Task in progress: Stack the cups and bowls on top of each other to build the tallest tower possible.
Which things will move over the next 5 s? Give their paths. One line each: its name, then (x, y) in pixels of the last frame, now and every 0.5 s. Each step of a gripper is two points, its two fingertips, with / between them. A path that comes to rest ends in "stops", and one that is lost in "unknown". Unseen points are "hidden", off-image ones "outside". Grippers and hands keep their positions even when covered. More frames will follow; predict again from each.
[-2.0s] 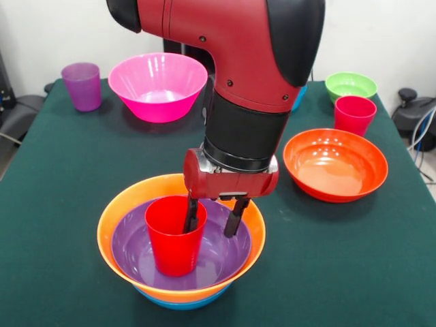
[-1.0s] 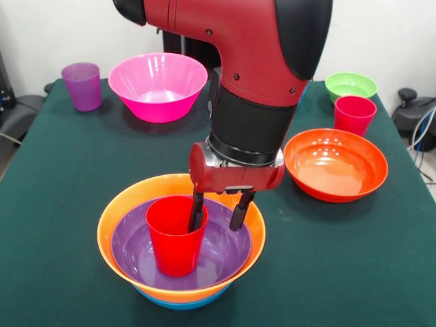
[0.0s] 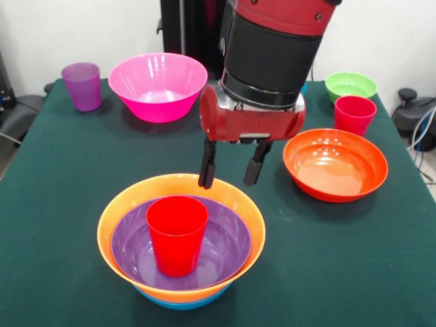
gripper: (248, 185)/(216, 186) (271, 169)/(240, 170) (315, 149)/(286, 152) (344, 137)/(316, 143) (345, 148)/(319, 153) (344, 153)/(319, 156) (348, 148)/(323, 150) (350, 146)/(326, 149) (341, 115)/(317, 117) (296, 73)/(273, 73) (248, 54)/(226, 49)

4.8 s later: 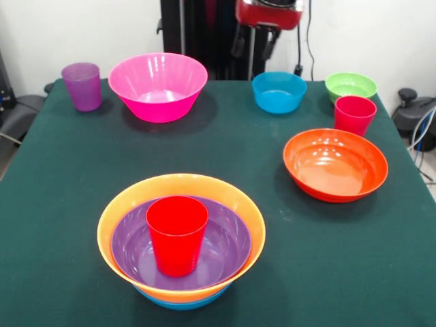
gripper: (265, 58)/(243, 56) (229, 54)/(209, 47) (202, 59)/(184, 49) (189, 65)/(172, 54) (184, 66)/(166, 55) (186, 63)/(168, 52) (202, 67)/(183, 56) (216, 75)/(197, 65) (215, 81)/(197, 72) (212, 89)/(194, 81) (199, 86)/(199, 86)

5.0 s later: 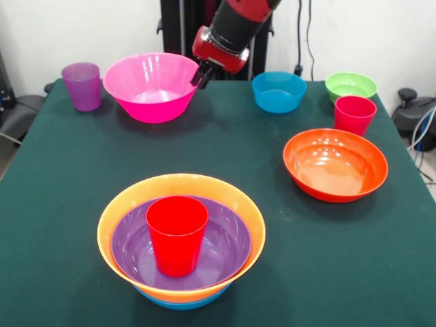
large pink bowl: (152, 87) (149, 87) (146, 93) (144, 100) (147, 106) (155, 115) (155, 116) (152, 115) (157, 116) (181, 117) (185, 83)
gripper: (199, 86)/(199, 86) (195, 78)/(195, 78) (182, 67)/(182, 67) (168, 56)/(168, 56) (172, 64)/(172, 64) (189, 87)/(166, 78) (200, 92)/(177, 84) (190, 88)/(190, 88) (192, 83)/(192, 83) (202, 69)/(202, 69) (202, 32)/(202, 32)

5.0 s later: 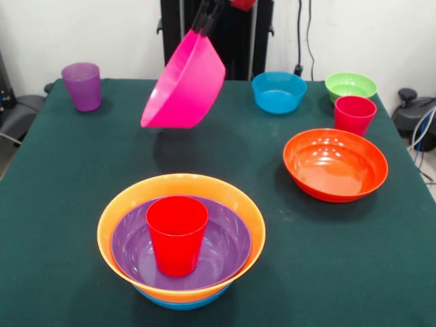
large pink bowl: (185, 83) (168, 65) (210, 103) (235, 126) stops
gripper: (202, 32)/(202, 32) (183, 8)/(183, 8) outside outside outside (178, 25)/(178, 25) (213, 70)/(213, 70) (226, 85)/(226, 85) (230, 86)/(230, 86) (248, 102)/(248, 102) (276, 126)/(276, 126)

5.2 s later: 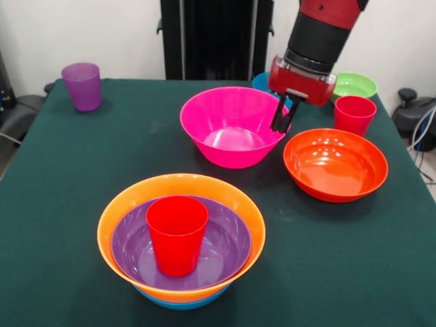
large pink bowl: (235, 126) (234, 120) (226, 123) (225, 123) (224, 123) (219, 121) (207, 121) (198, 118) (181, 106) (138, 74) (112, 38)
gripper: (279, 129)/(279, 129) (280, 139)/(280, 139) (285, 143)/(264, 135) (281, 143)/(259, 135) (275, 142)/(254, 133) (262, 144)/(242, 135) (256, 151)/(240, 144) (234, 141)/(233, 141) (225, 130)/(224, 129) (178, 99)/(177, 99) (146, 59)/(145, 59)

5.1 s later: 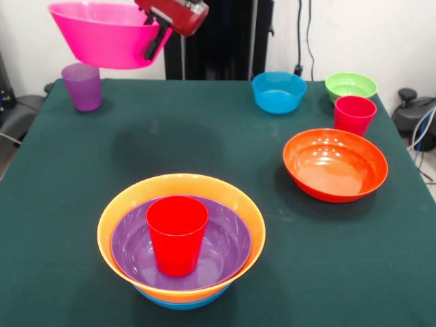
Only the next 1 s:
large pink bowl: (110, 34) (116, 31) (127, 49)
gripper: (145, 55)/(144, 54) (155, 53)/(154, 52) (173, 68)/(172, 68)

